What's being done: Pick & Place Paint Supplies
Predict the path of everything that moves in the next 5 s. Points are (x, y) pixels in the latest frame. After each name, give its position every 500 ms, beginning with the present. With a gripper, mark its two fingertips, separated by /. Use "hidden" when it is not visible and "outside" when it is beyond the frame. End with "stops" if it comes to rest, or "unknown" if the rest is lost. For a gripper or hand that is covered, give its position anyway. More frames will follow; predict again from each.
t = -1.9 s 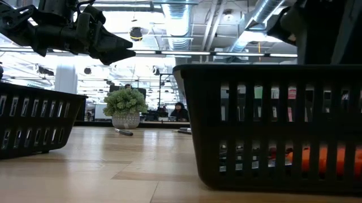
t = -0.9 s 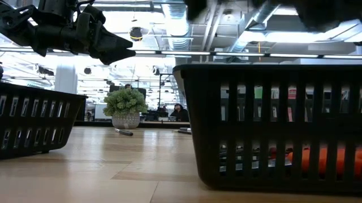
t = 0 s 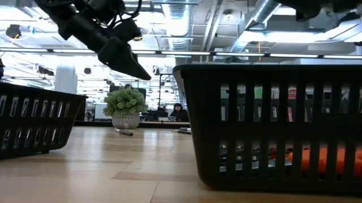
slim black-handled brush: (124, 132) (124, 132) (124, 132) (124, 132) (124, 132) (121, 132) (123, 132) (121, 132) (118, 132) (115, 132) (113, 132)
robot's left gripper: (151, 78)/(148, 78) (133, 94)/(121, 100) (126, 123)/(109, 132) (145, 99)/(140, 110) (135, 116)/(126, 119) (127, 131)/(115, 135) (126, 133)/(125, 134) (128, 124)/(128, 124) (121, 100)/(121, 100) (119, 131)/(110, 135) (116, 134)/(112, 135)
robot's right gripper: outside outside/(283, 5) outside outside outside outside outside stops

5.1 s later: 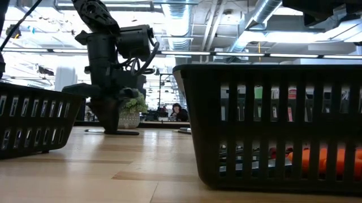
slim black-handled brush: (112, 132) (117, 132) (93, 133) (73, 134) (72, 134) (71, 134) (75, 134) (80, 113) (63, 79) (45, 50) hidden
robot's left gripper: (116, 135)/(114, 135) (119, 134)/(118, 134) (113, 100)/(113, 100) (89, 101)/(87, 102) (83, 129)/(63, 131) (72, 141)/(62, 143) (72, 140)/(72, 140) (82, 117)/(82, 117) (78, 76)/(78, 75) (28, 31)/(26, 30) (8, 93)/(4, 92)

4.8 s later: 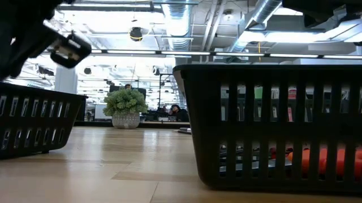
robot's left gripper: (8, 72)/(7, 72) (26, 90)/(8, 86) (124, 87)/(108, 87) (172, 86)/(165, 89) (188, 108)/(180, 114) (189, 110)/(183, 116) (195, 113)/(190, 118) (193, 126)/(192, 128) (183, 134)/(182, 134) (189, 118)/(187, 119) (185, 118)/(182, 119)
robot's right gripper: outside outside outside outside outside outside/(282, 9) outside outside outside outside outside

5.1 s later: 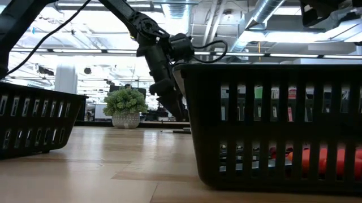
small brush with long silver ferrule: (184, 132) (184, 132) (183, 132) (178, 135) (173, 137) (171, 140) (183, 146) (194, 152) stops
robot's left gripper: (184, 118)/(181, 119) (178, 131)/(176, 132) (176, 138)/(175, 139) (176, 133)/(176, 134) (167, 123)/(167, 123) (166, 96)/(166, 96) (173, 113)/(169, 103) (180, 125)/(176, 122) (183, 118)/(176, 126) (191, 107)/(185, 113) (194, 123)/(185, 128)

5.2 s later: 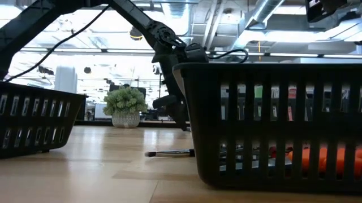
large fluffy brush: (193, 130) (193, 130) (188, 130) (182, 130) (178, 130) (178, 130) (177, 130) (175, 126) (175, 120) (180, 91) (154, 52)
robot's left gripper: (196, 126)/(187, 130) (189, 131)/(182, 134) (191, 131)/(190, 132) (191, 114)/(191, 114) (164, 115)/(163, 116) (177, 126)/(171, 132) (173, 135)/(170, 136) (169, 137)/(168, 138) (172, 121)/(172, 121) (182, 105)/(182, 105) (161, 51)/(160, 50)

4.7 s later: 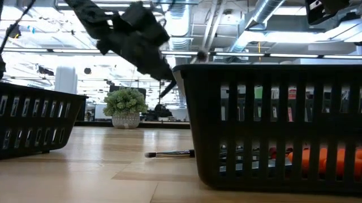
large fluffy brush: (183, 74) (134, 38) (65, 46) (24, 72) hidden hidden hidden hidden hidden hidden hidden
robot's left gripper: (181, 80)/(180, 79) (136, 42)/(134, 40) (43, 30)/(37, 27) (1, 112)/outside (20, 118)/outside (77, 53)/(47, 37) (163, 56)/(160, 45) (206, 103)/(213, 93) (226, 121)/(241, 114) (227, 132)/(244, 127) (231, 142)/(247, 141)

